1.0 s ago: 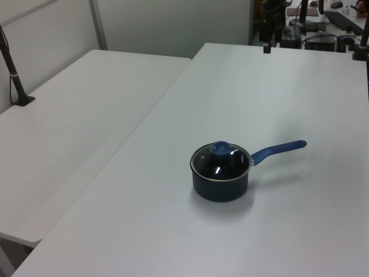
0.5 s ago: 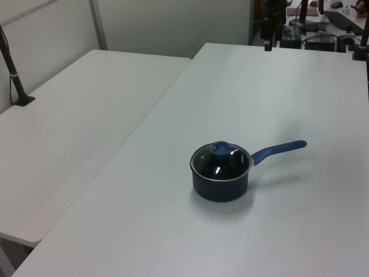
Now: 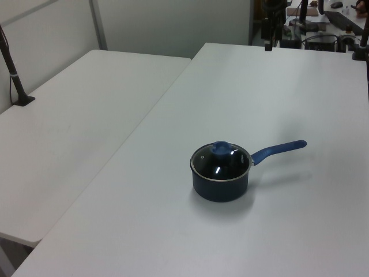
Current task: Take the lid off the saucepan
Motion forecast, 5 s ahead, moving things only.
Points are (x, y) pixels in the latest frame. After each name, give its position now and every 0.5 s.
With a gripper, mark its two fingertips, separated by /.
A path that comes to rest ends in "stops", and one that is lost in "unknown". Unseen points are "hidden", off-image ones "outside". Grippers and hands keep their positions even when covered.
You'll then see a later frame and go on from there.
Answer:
gripper: (278, 41)/(269, 51) (278, 42)/(269, 52) (274, 47)/(266, 57) (262, 66)/(259, 78) (242, 97)/(238, 113) (233, 115)/(222, 132) (224, 135)/(212, 154) (221, 134)/(210, 153) (222, 139)/(212, 158) (221, 145)/(214, 160) (221, 146)/(214, 160)

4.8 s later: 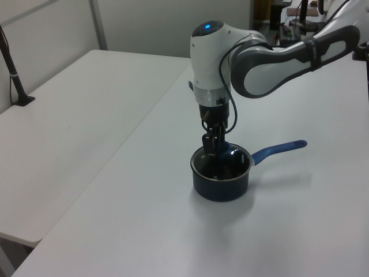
glass lid with blue knob: (221, 161) (225, 157) (234, 133) (239, 97) (254, 78) (258, 88) (261, 99) stops
gripper: (221, 146)/(214, 160) (224, 143)/(218, 156) (232, 119)/(226, 131) (238, 86)/(232, 96) (255, 67)/(248, 75) (259, 79)/(252, 87) (261, 89)/(256, 97) (264, 89)/(258, 97) (266, 85)/(258, 96) (267, 72)/(259, 84) (281, 40)/(273, 51)

